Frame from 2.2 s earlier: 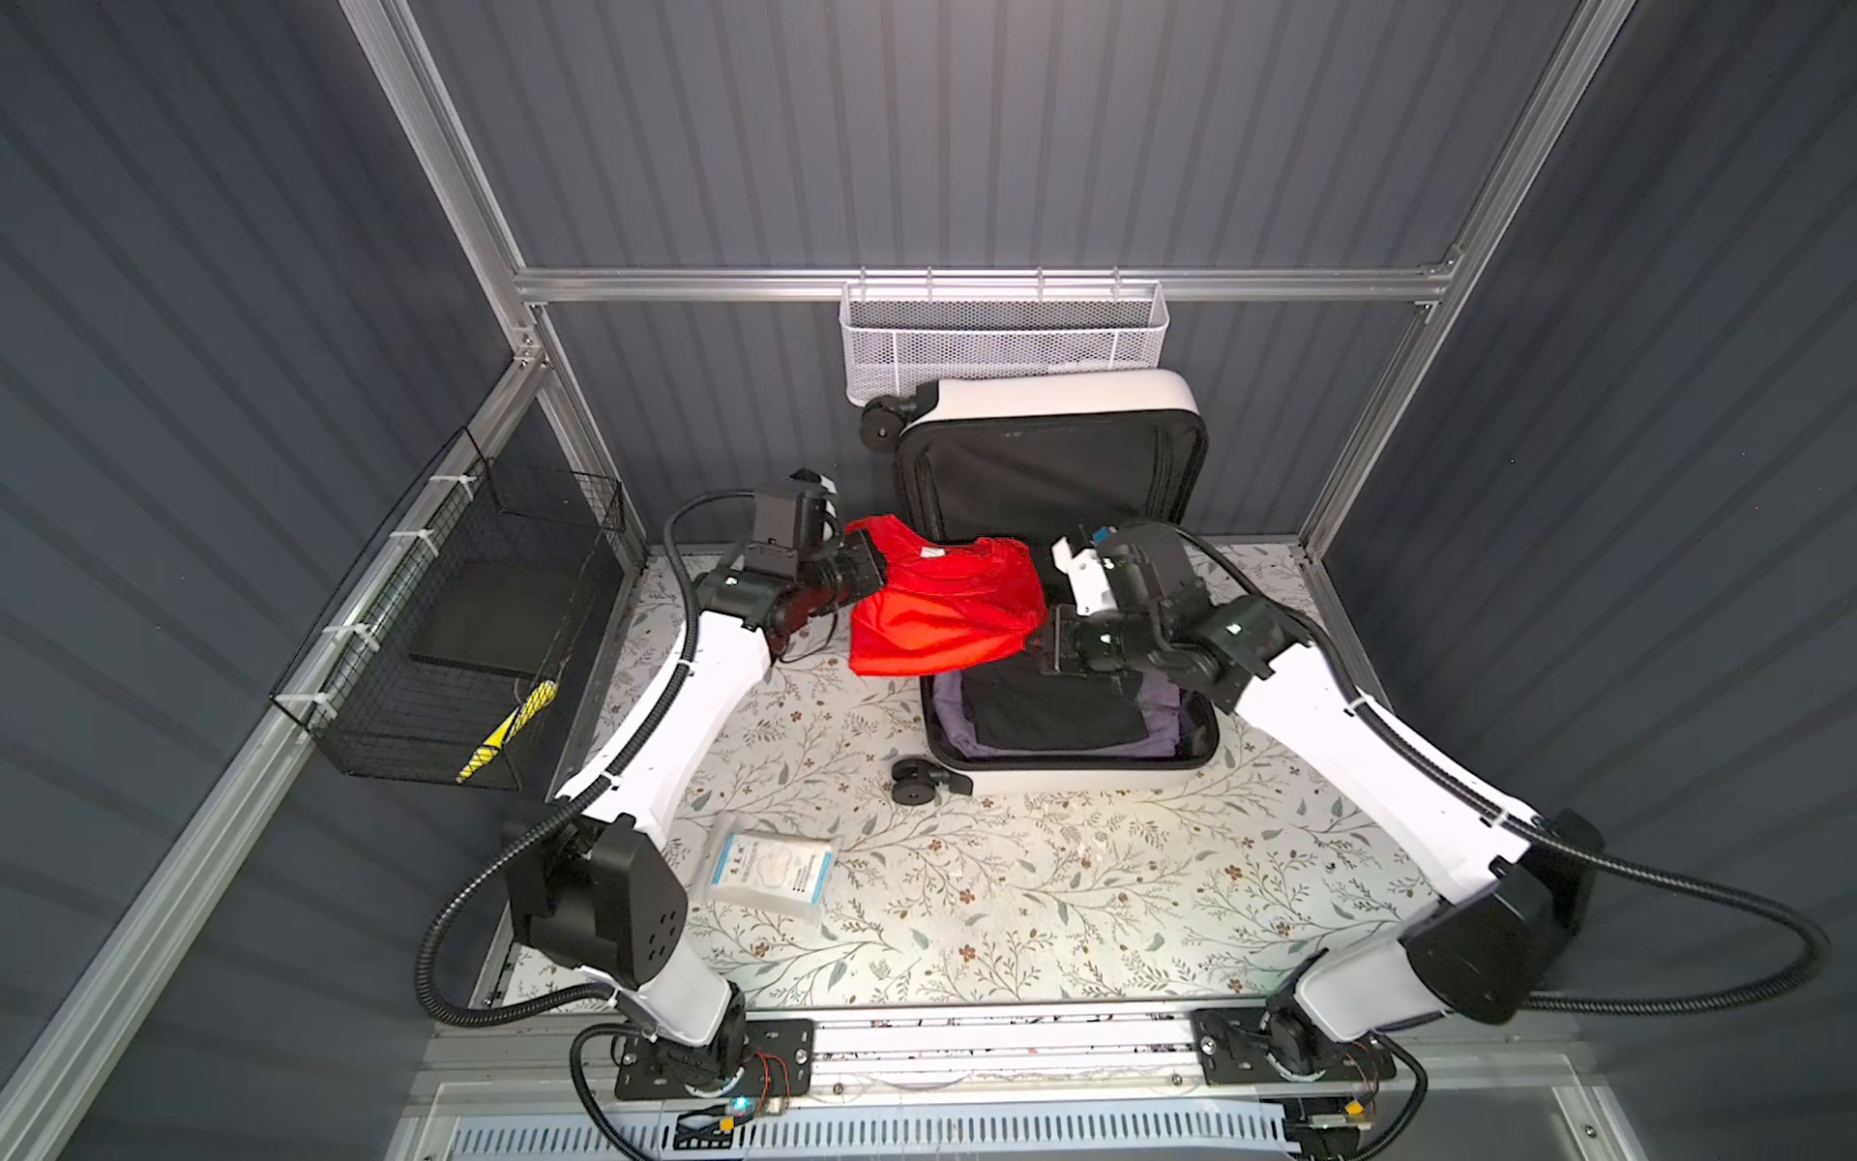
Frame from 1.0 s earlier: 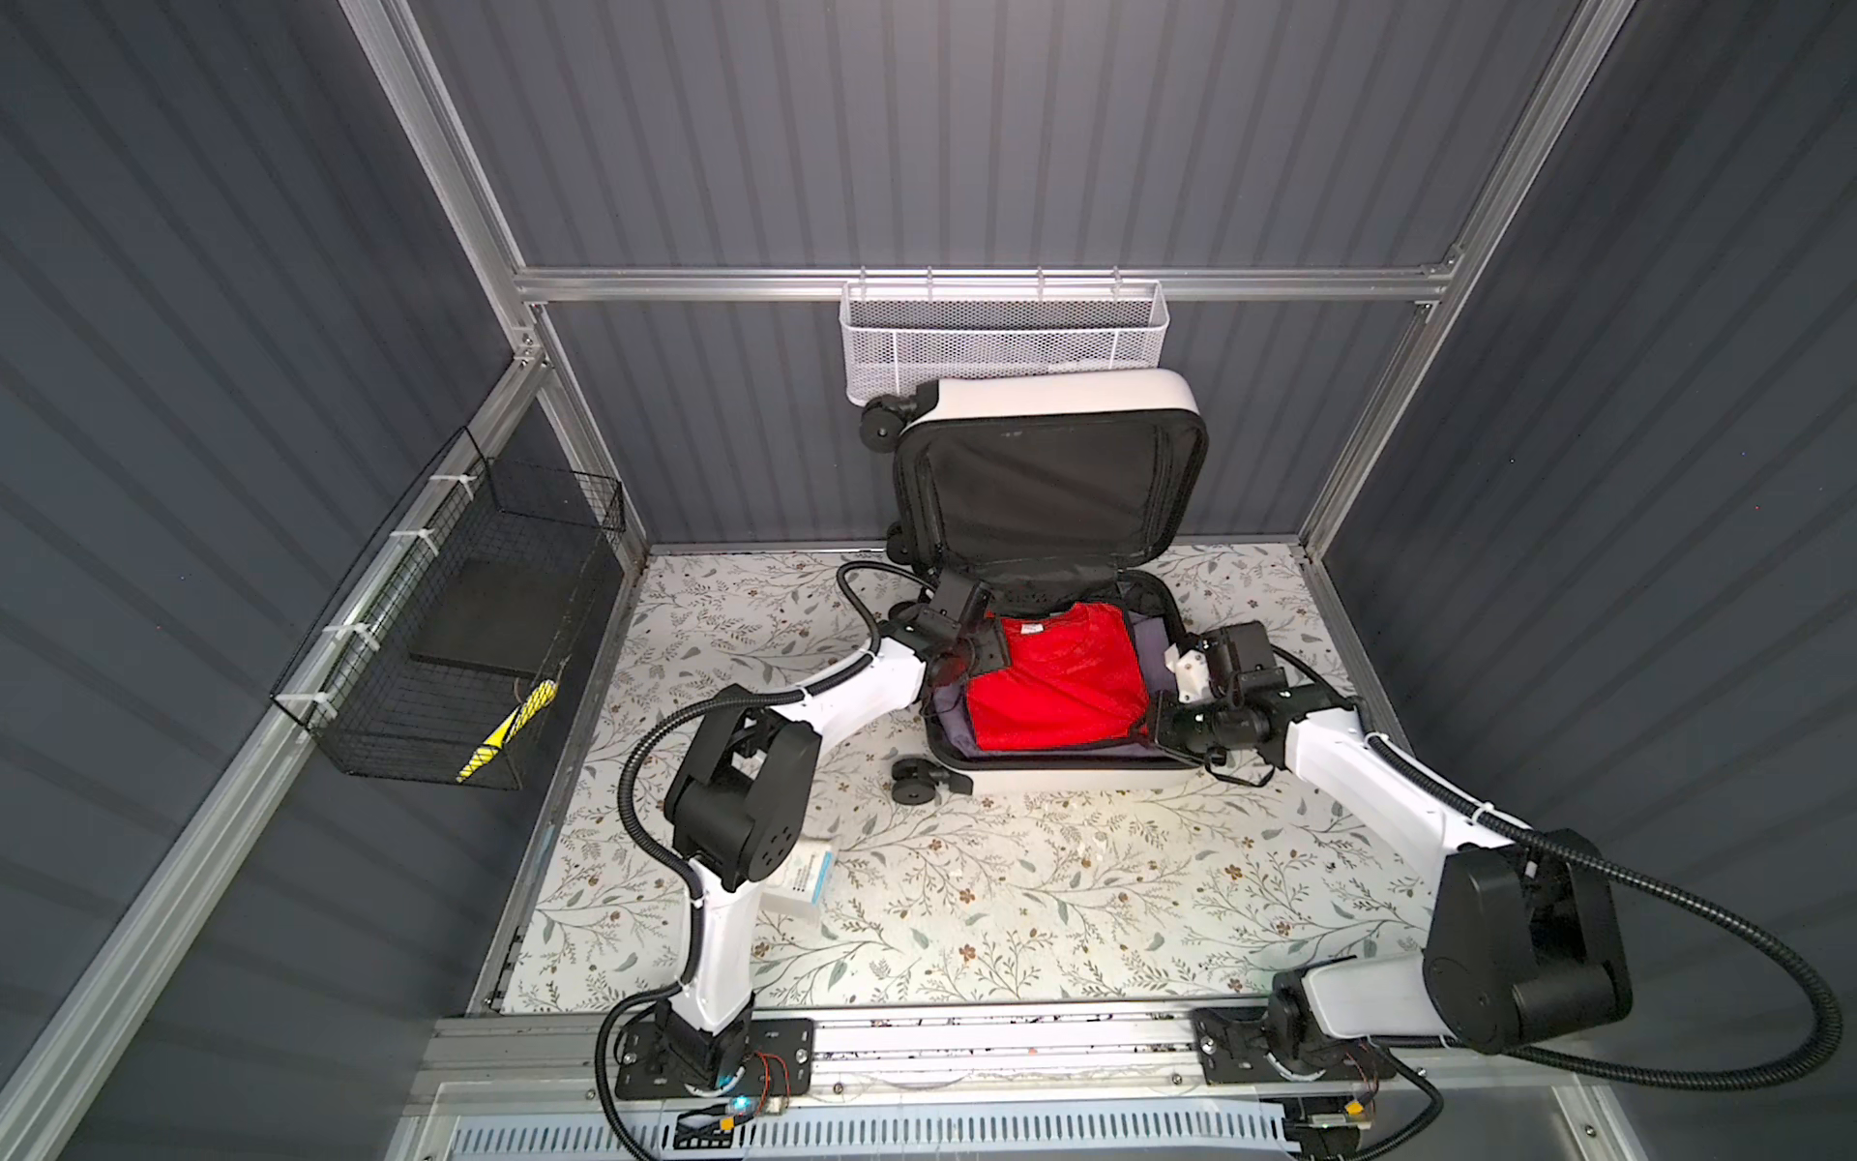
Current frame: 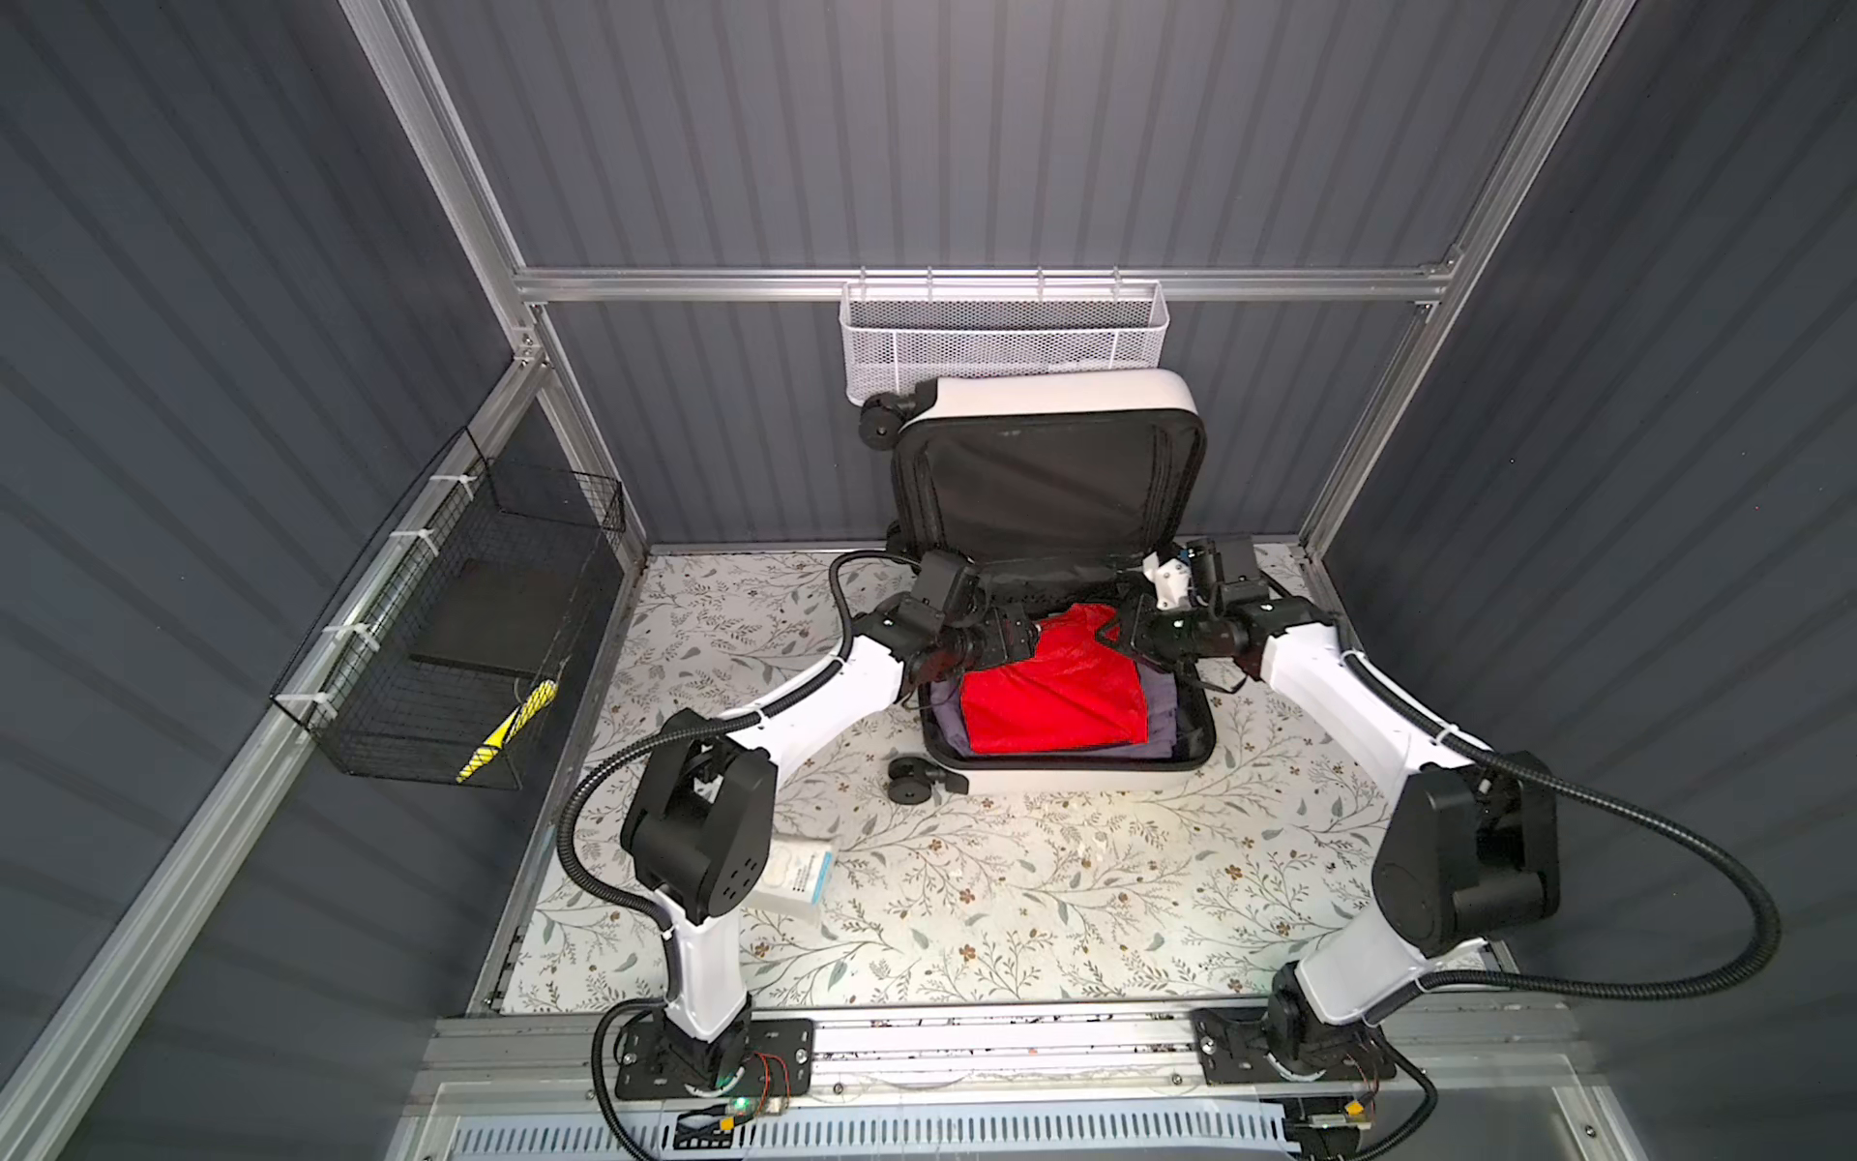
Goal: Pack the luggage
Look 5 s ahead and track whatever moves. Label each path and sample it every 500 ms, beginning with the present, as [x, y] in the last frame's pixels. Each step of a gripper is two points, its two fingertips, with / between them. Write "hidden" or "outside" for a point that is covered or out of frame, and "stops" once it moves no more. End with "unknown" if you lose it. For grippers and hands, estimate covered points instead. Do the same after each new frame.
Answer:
robot's left gripper: [971, 650]/[1032, 632] [969, 666]/[1030, 648] [963, 664]/[1025, 648] [983, 610]/[1047, 595] [979, 652]/[1040, 639] [963, 625]/[1027, 613] [804, 699]/[873, 673] [734, 782]/[801, 743] stops
robot's right gripper: [1093, 634]/[1112, 644] [1094, 650]/[1111, 660] [1117, 648]/[1134, 659] [1120, 621]/[1137, 632] [1079, 707]/[1097, 719] [1071, 669]/[1098, 683] [963, 762]/[1002, 764] [848, 876]/[891, 870] [824, 888]/[862, 888] [794, 885]/[836, 888] [794, 874]/[823, 878]

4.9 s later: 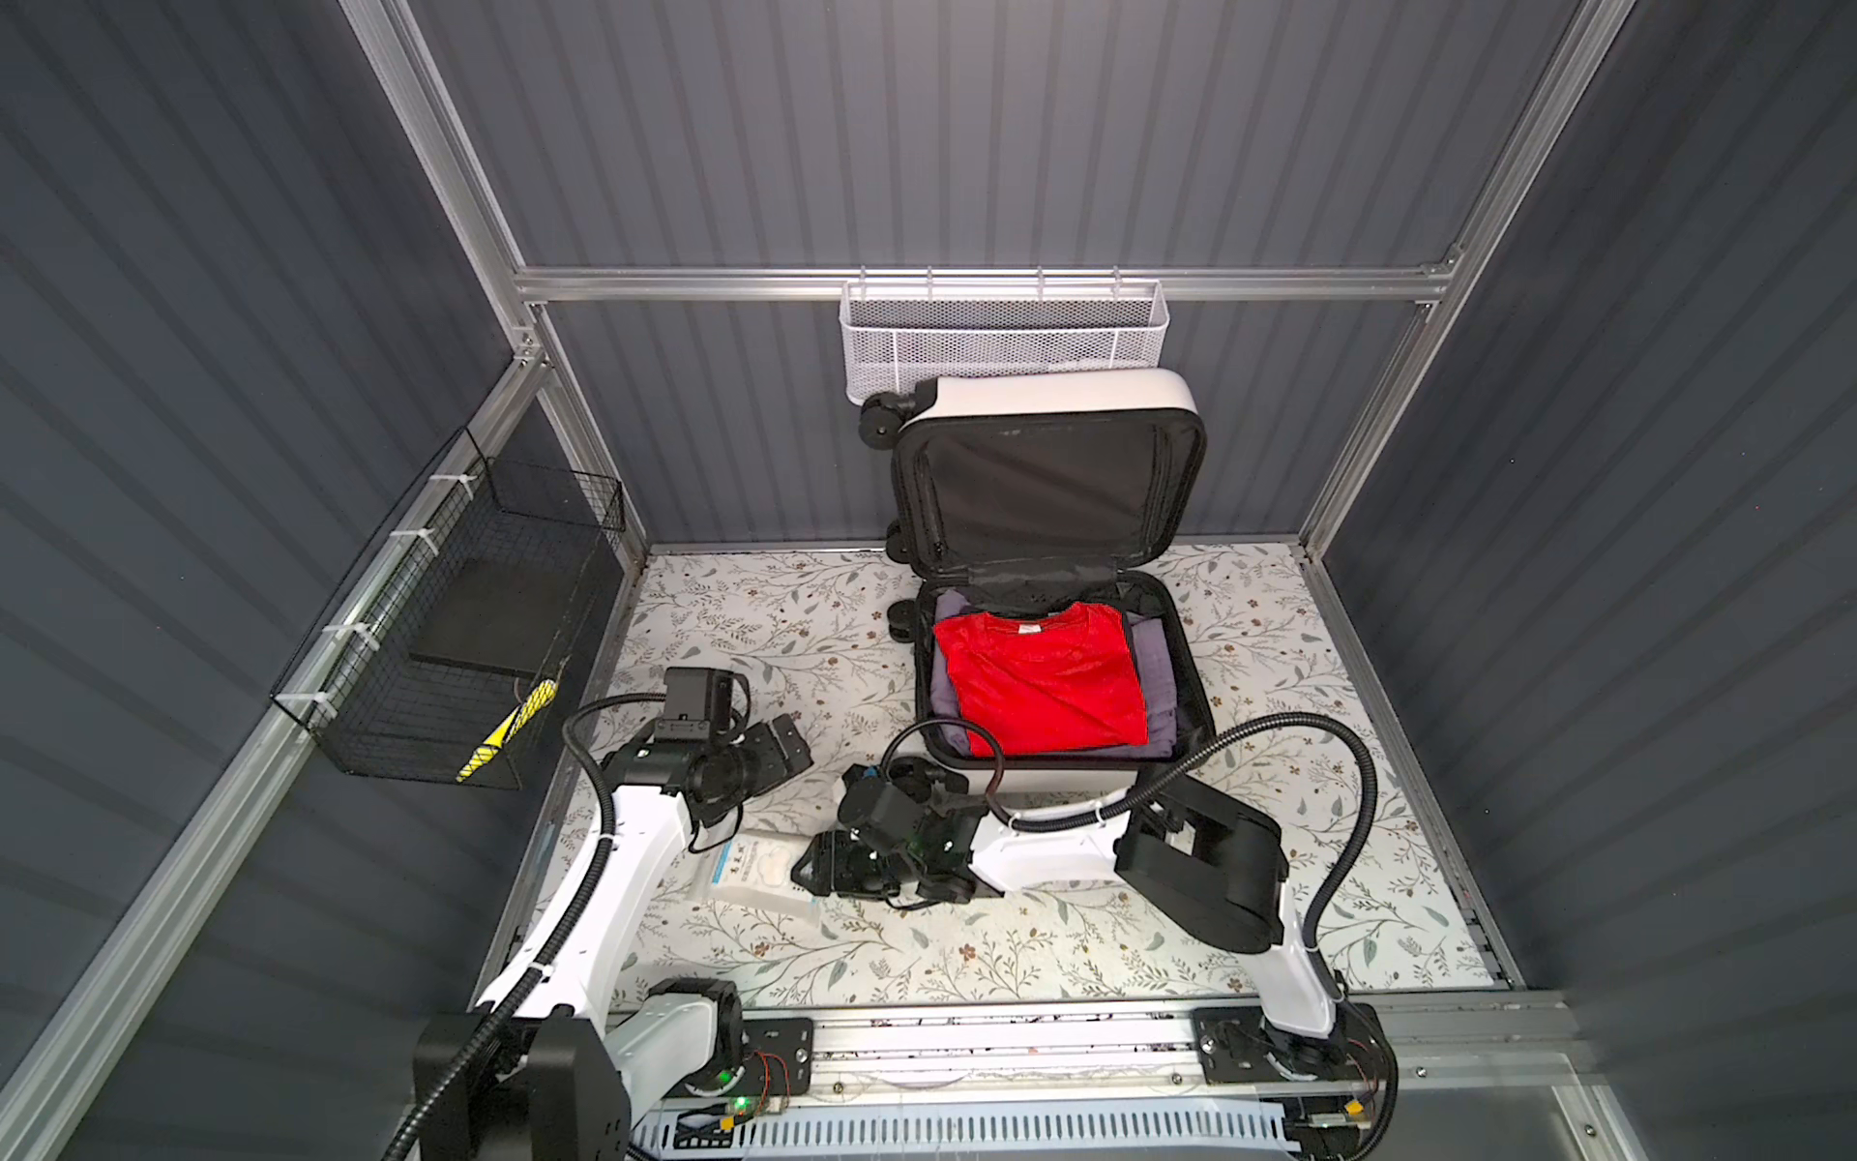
white plastic pouch: [766, 868] [767, 862] [773, 864] [775, 865] [775, 865] [773, 865] [774, 863] [800, 839] [824, 830] [845, 785] [861, 744]
robot's left gripper: [740, 789]/[804, 749] [744, 789]/[808, 749] [747, 788]/[811, 749] [743, 800]/[809, 761] [728, 835]/[793, 790] [738, 869]/[799, 820] [743, 865]/[802, 816] [743, 819]/[805, 774] [742, 835]/[806, 793] [747, 798]/[808, 756] [800, 737]/[835, 697]
robot's right gripper: [789, 877]/[825, 880] [806, 866]/[818, 868] [825, 859]/[827, 860] [857, 846]/[865, 847] [825, 838]/[863, 845] [800, 865]/[842, 872] [793, 867]/[819, 871] [820, 857]/[827, 859] [854, 836]/[861, 837] [870, 787]/[876, 789] [895, 742]/[900, 744]

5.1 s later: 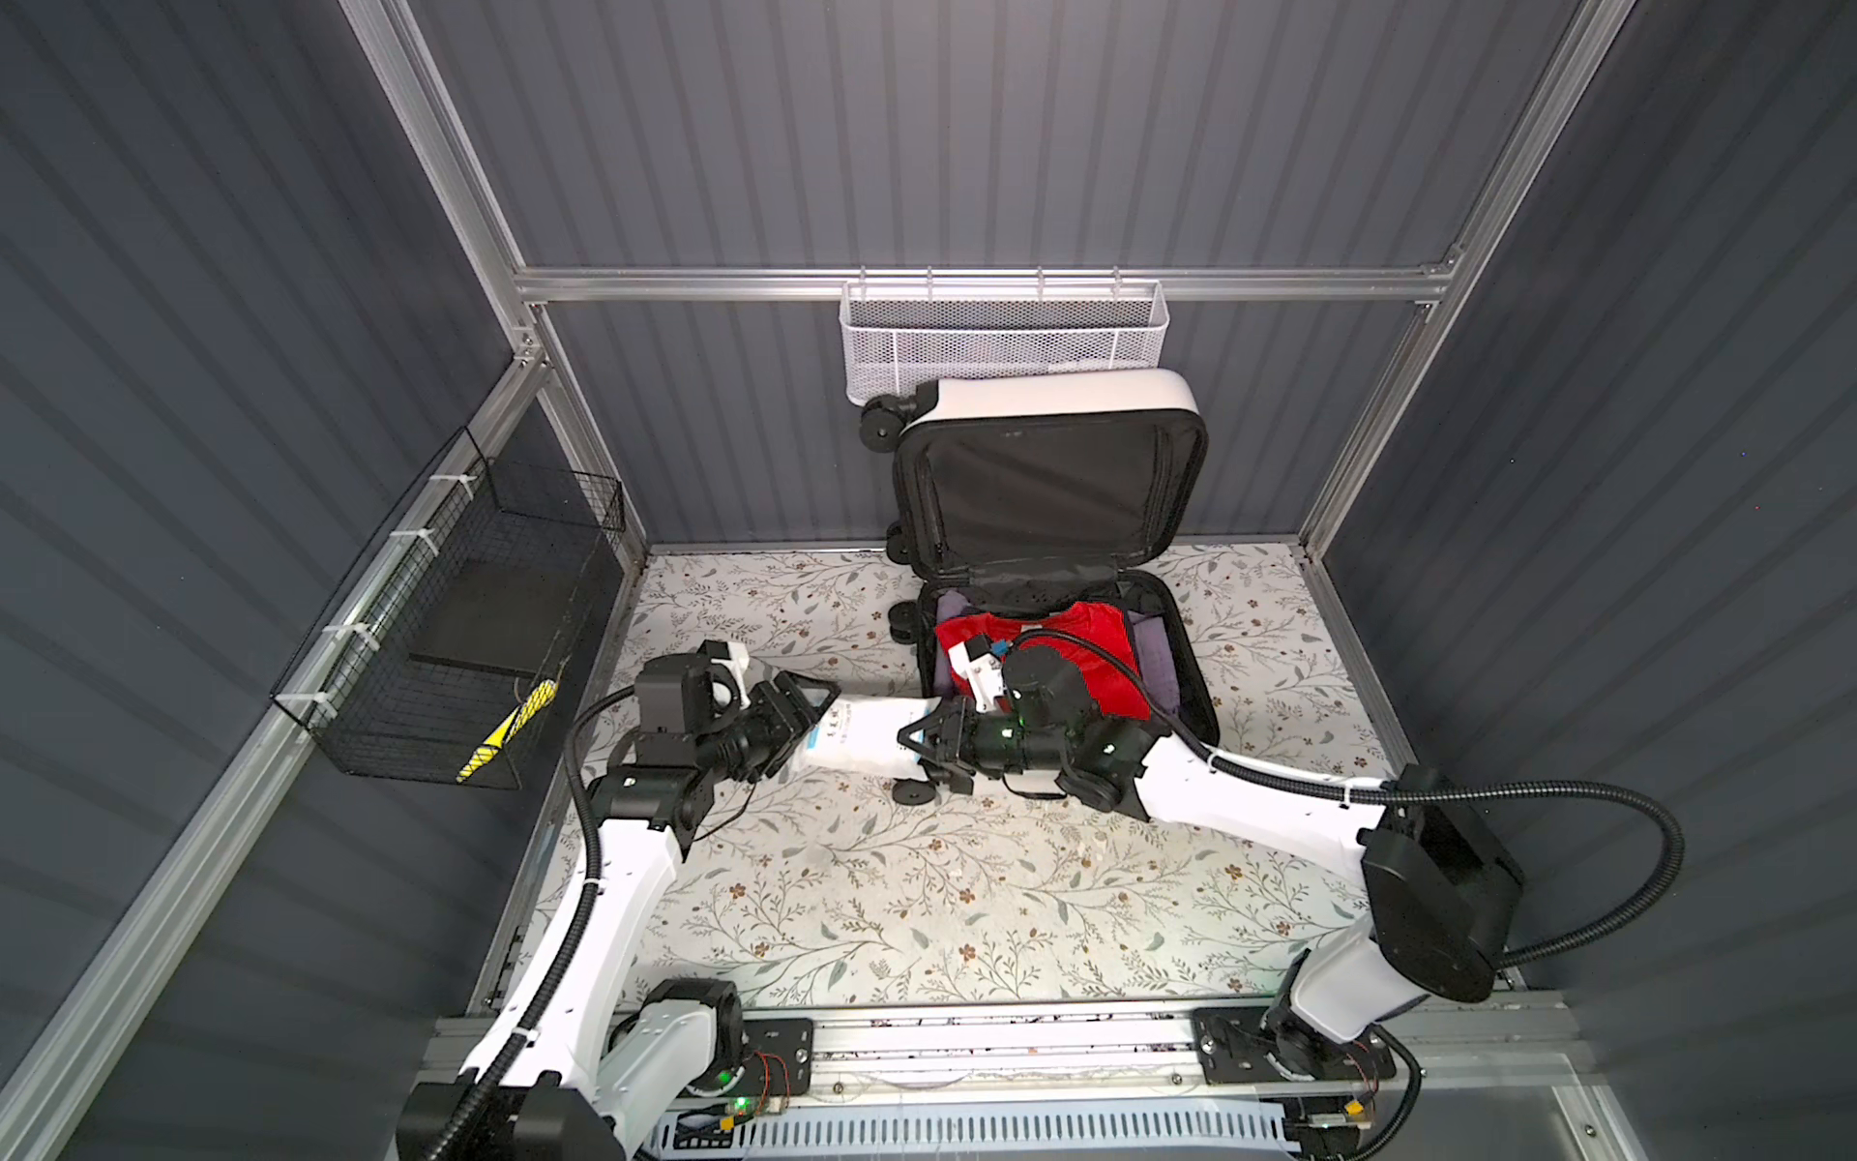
white plastic pouch: [865, 734] [937, 703] [1014, 695] [1042, 711] stops
robot's left gripper: [811, 724]/[839, 690] [886, 700]/[907, 682] [983, 681]/[1007, 667] [993, 705]/[1035, 685] [975, 675]/[1036, 651] [1016, 682]/[1072, 659] [1015, 701]/[1071, 679] [954, 584]/[1017, 564] [880, 452]/[956, 432] [841, 437]/[916, 413] [863, 435]/[932, 409]
robot's right gripper: [899, 737]/[904, 739] [953, 707]/[958, 710] [1050, 683]/[1054, 686] [1075, 714]/[1086, 723] [1101, 690]/[1124, 705] [1064, 703]/[1080, 714] [1066, 712]/[1085, 727] [1072, 747]/[1094, 756] [1074, 846]/[1097, 850] [1082, 831]/[1102, 835] [1079, 816]/[1099, 821]

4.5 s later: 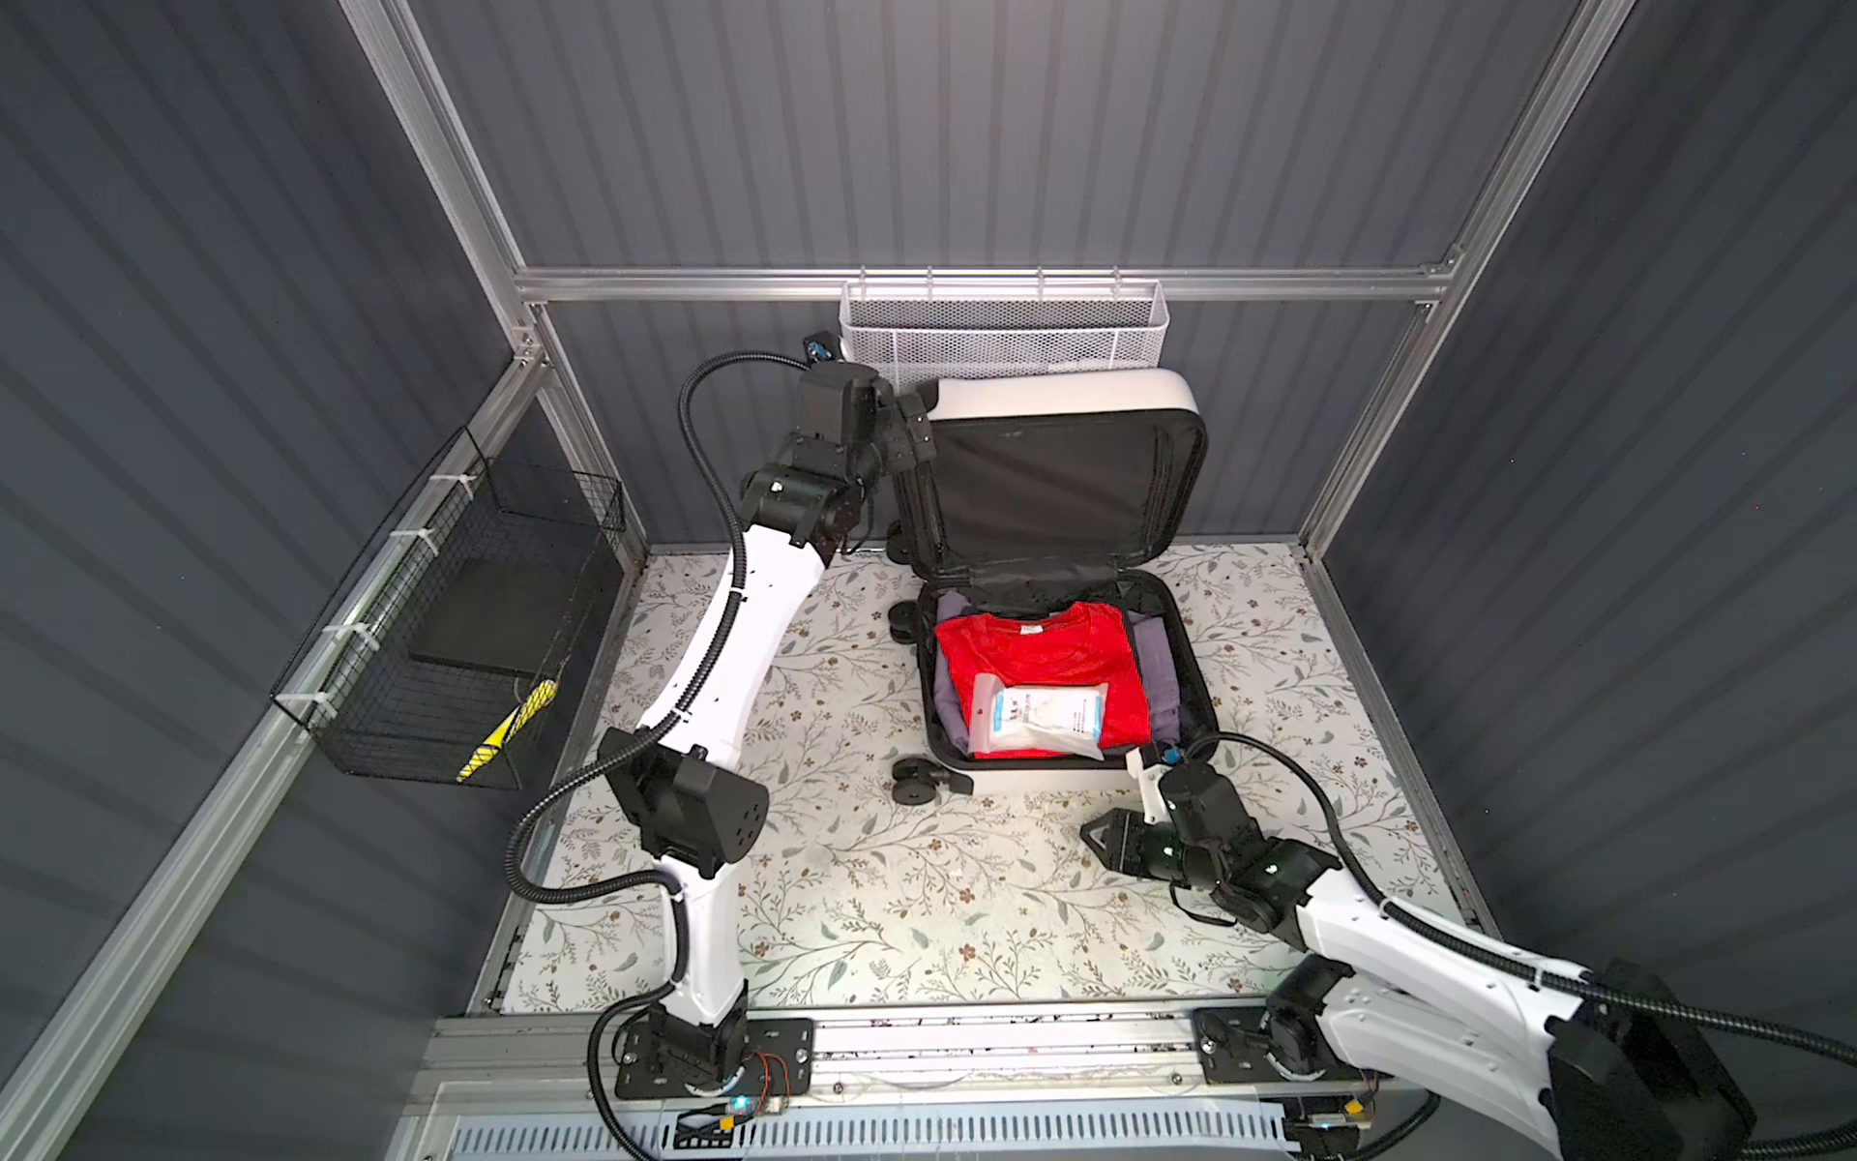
white hard-shell suitcase: [1050, 586] [1052, 590] [1056, 615] [1054, 657] [1053, 659] [1053, 659] [1061, 655] [1070, 651] stops
robot's left gripper: [840, 434]/[915, 410] [864, 436]/[933, 410] [879, 498]/[946, 474] [869, 660]/[939, 643] [837, 612]/[915, 593] [861, 613]/[932, 611] [891, 653]/[954, 656] [929, 710]/[992, 722] [1010, 786]/[1079, 805] [916, 634]/[992, 632] [880, 529]/[942, 527]
robot's right gripper: [1081, 831]/[1102, 836] [1079, 814]/[1100, 819] [1083, 784]/[1103, 790] [1134, 809]/[1151, 813] [1157, 868]/[1176, 877] [1147, 849]/[1172, 864] [1166, 817]/[1187, 836] [1172, 773]/[1188, 793] [1172, 723]/[1185, 742] [1196, 730]/[1210, 754] [1212, 737]/[1231, 772]

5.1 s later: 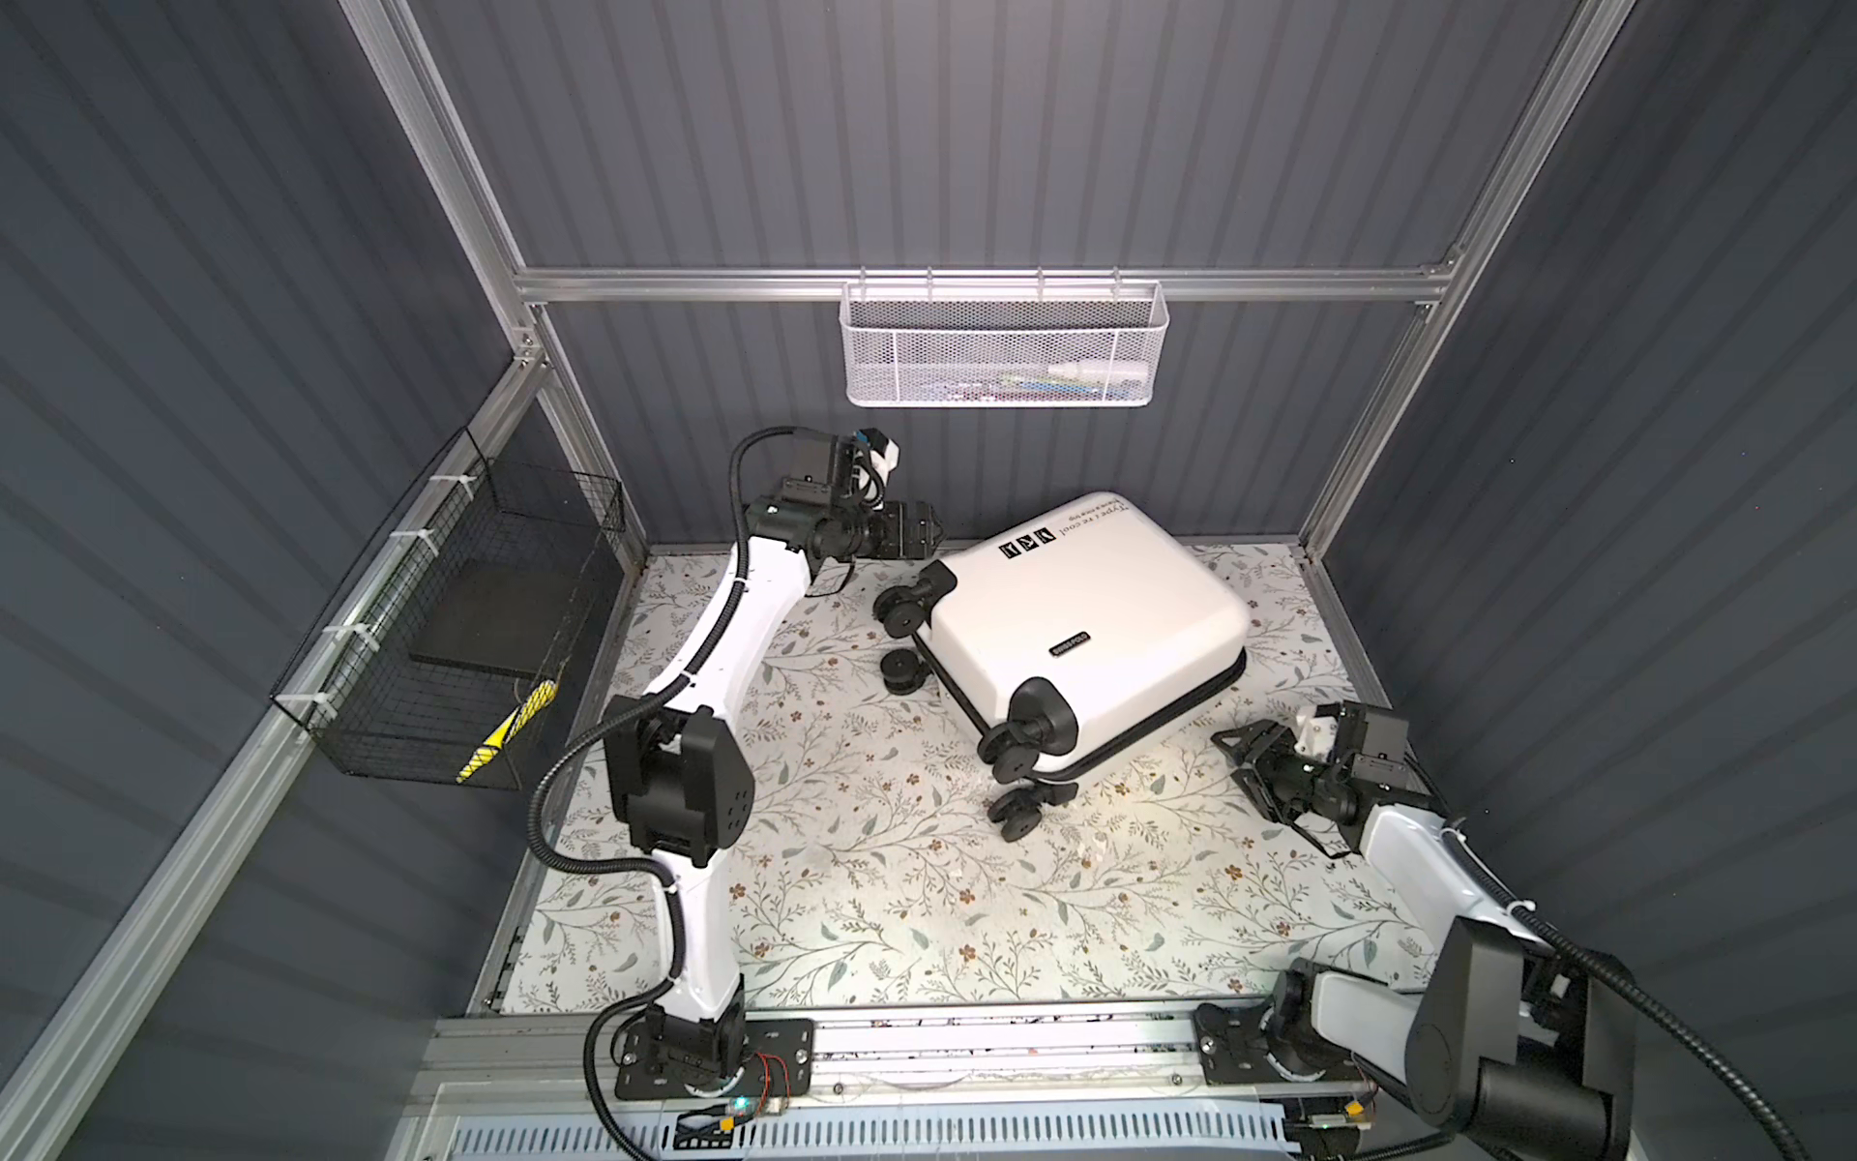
white hard-shell suitcase: [1079, 644] [1079, 644] [1069, 639] [1017, 637] [983, 646] stops
robot's left gripper: [885, 531]/[945, 531] [913, 574]/[964, 576] [907, 605]/[957, 607] [890, 691]/[941, 687] [854, 709]/[915, 700] [818, 657]/[886, 638] [802, 635]/[870, 613] stops
robot's right gripper: [1214, 737]/[1233, 773] [1205, 731]/[1220, 767] [1171, 715]/[1185, 746] [1105, 712]/[1122, 736] [1130, 714]/[1160, 743] [1144, 717]/[1201, 741] [1067, 731]/[1139, 736] [1052, 747]/[1108, 742] [1078, 707]/[1110, 703] [1092, 724]/[1124, 719] [1083, 710]/[1130, 706]

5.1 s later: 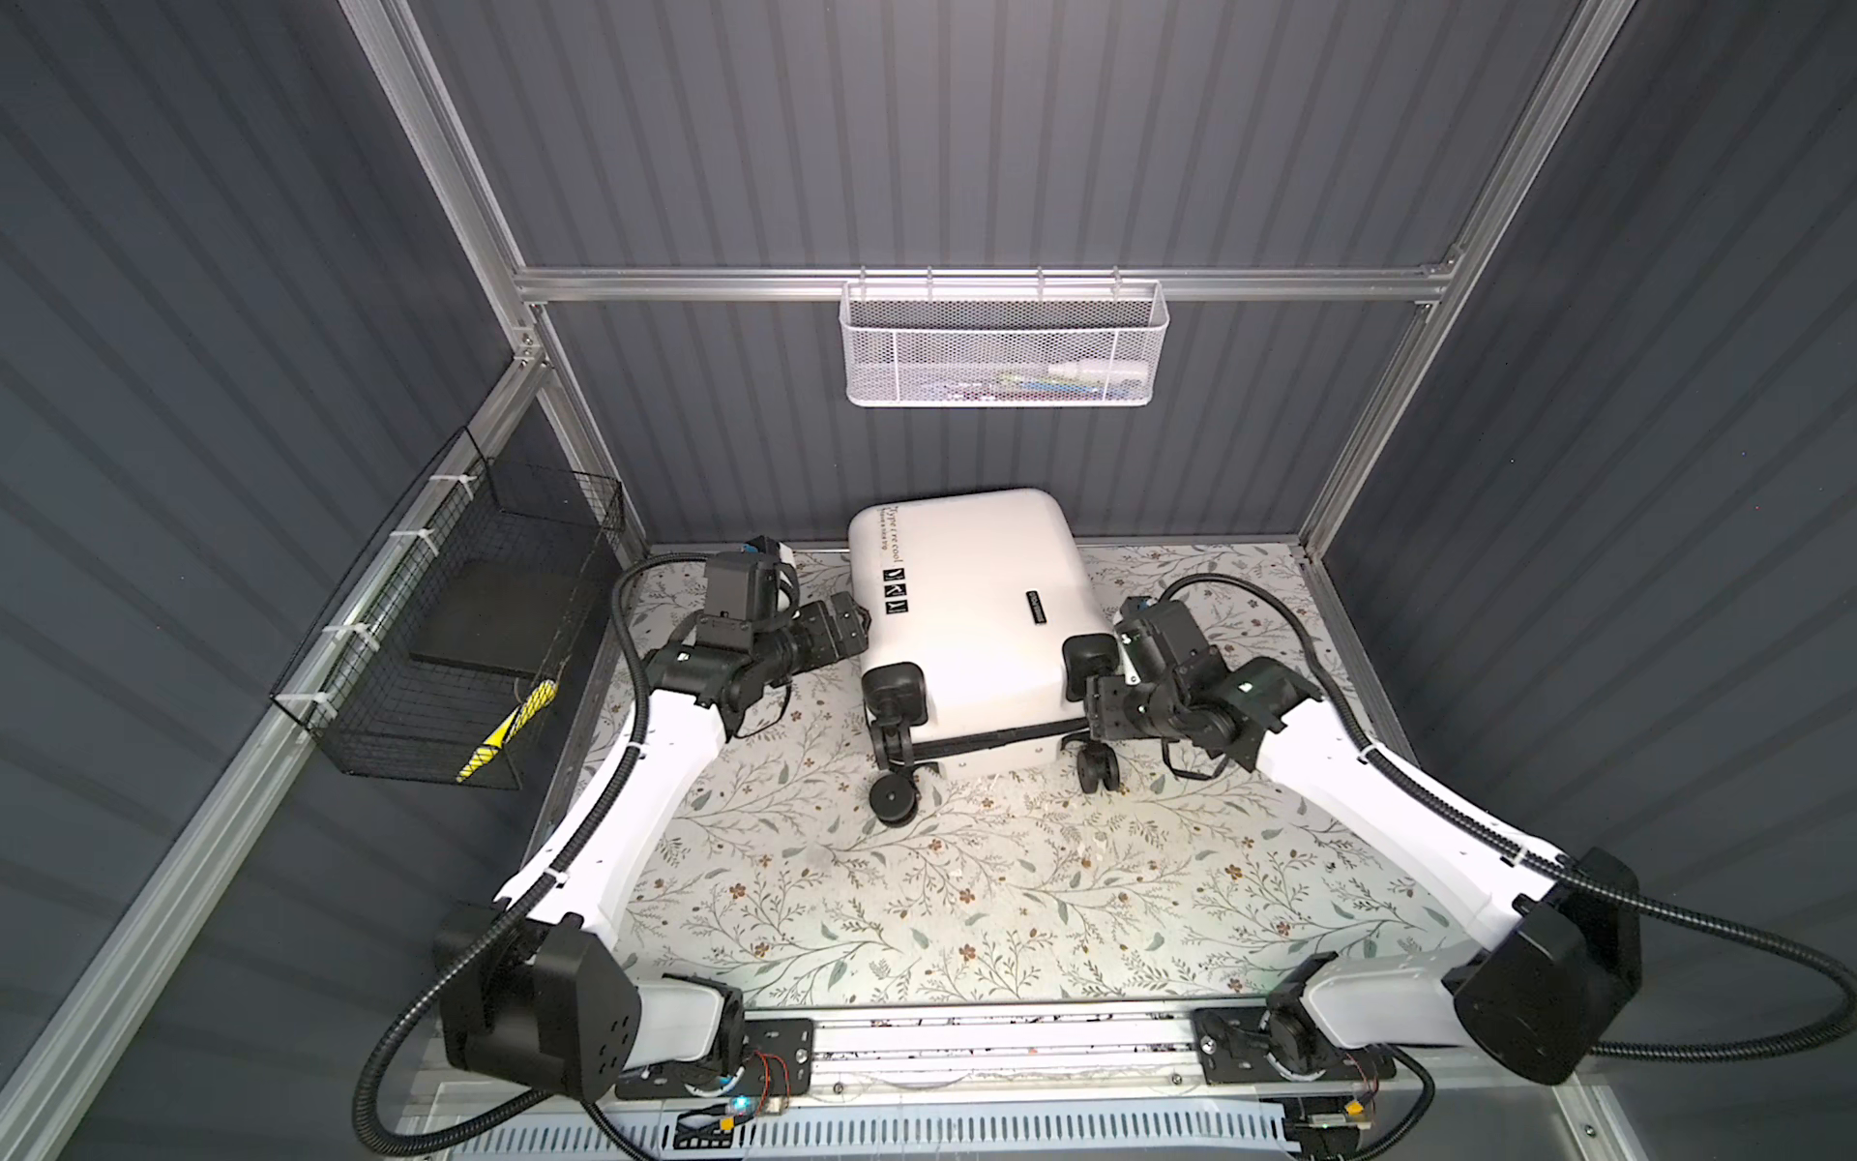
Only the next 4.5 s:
robot's left gripper: [799, 640]/[864, 616] [778, 635]/[836, 604] [768, 647]/[820, 610] [773, 665]/[825, 629] [780, 675]/[830, 638] [788, 686]/[838, 651] [790, 698]/[841, 663] [803, 712]/[857, 681] [808, 718]/[865, 688] [770, 701]/[828, 667]
robot's right gripper: [1085, 704]/[1139, 702] [1149, 654]/[1204, 670] [1153, 679]/[1191, 707] [1121, 713]/[1146, 737] [1103, 739]/[1125, 759] [1082, 761]/[1106, 778] [1071, 770]/[1095, 786] [1083, 782]/[1109, 798] [1118, 788]/[1185, 814] [1198, 758]/[1272, 792]

